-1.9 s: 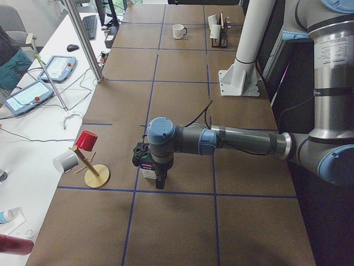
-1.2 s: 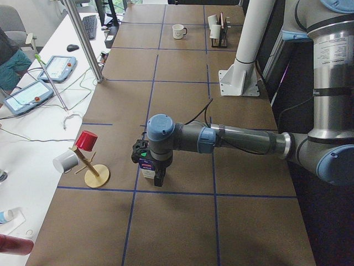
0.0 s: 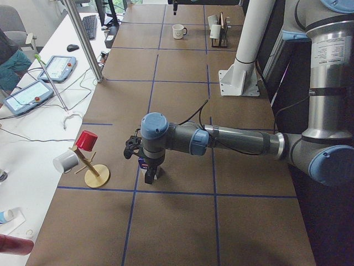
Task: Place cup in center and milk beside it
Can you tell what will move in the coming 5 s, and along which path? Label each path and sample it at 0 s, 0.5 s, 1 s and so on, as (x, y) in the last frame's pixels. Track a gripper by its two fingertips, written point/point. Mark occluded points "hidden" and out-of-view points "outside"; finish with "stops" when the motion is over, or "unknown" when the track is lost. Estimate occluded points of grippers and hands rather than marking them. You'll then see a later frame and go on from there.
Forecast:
white mug with dark handle: (179, 32) (179, 32) (179, 32) (179, 32) (179, 32) (179, 32) (176, 35) (171, 39) (167, 45) (163, 60) (163, 70)
robot's right gripper: (176, 17)/(175, 13) (178, 23)/(177, 18) (179, 27)/(178, 23) (179, 31)/(177, 26) (178, 32)/(177, 27) (178, 32)/(177, 31) (177, 31)/(177, 30) (172, 31)/(172, 31) (168, 44)/(168, 43) (165, 59)/(165, 59) (165, 67)/(165, 67)

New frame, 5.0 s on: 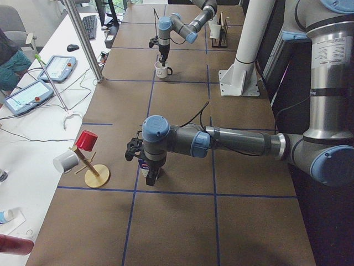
robot's left gripper: (152, 183)/(159, 164) (152, 183)/(159, 164) (153, 183)/(159, 164) (152, 182)/(158, 163) (149, 172)/(155, 154) (138, 157)/(146, 140) (137, 150)/(143, 133) (138, 157)/(144, 140) (142, 161)/(148, 144) (143, 162)/(149, 145) (145, 164)/(151, 147)
robot's right gripper: (165, 67)/(165, 67) (165, 70)/(165, 70) (164, 71)/(166, 67) (162, 59)/(165, 52) (157, 37)/(158, 30) (158, 22)/(157, 16) (161, 16)/(160, 11) stops

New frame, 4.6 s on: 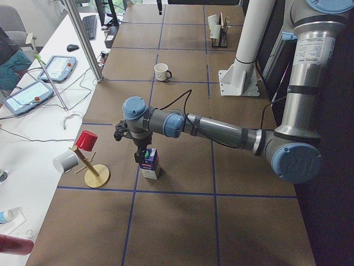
milk carton with green cap: (149, 164) (149, 164) (149, 164) (150, 164) (150, 164) (147, 153) (143, 133) (145, 113) (151, 92) (156, 73) (158, 74)
robot's left gripper: (143, 162)/(149, 145) (145, 164)/(151, 147) (147, 167)/(152, 150) (149, 167)/(154, 151) (151, 165)/(154, 155) (149, 158)/(151, 151) (142, 135)/(144, 129) (148, 103)/(148, 98) (155, 76)/(155, 71) (158, 70)/(159, 66) (161, 71)/(162, 68)

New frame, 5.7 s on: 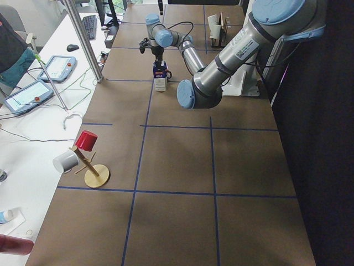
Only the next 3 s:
robot's left gripper: (161, 73)/(162, 65) (161, 66)/(163, 57) (151, 88)/(157, 78) (139, 127)/(147, 114) (150, 163)/(156, 147) (165, 189)/(169, 170) (167, 188)/(170, 169)
robot's right gripper: (163, 17)/(162, 11) (163, 17)/(162, 11) (164, 14)/(162, 9) (167, 8)/(166, 3) (174, 4)/outside stops

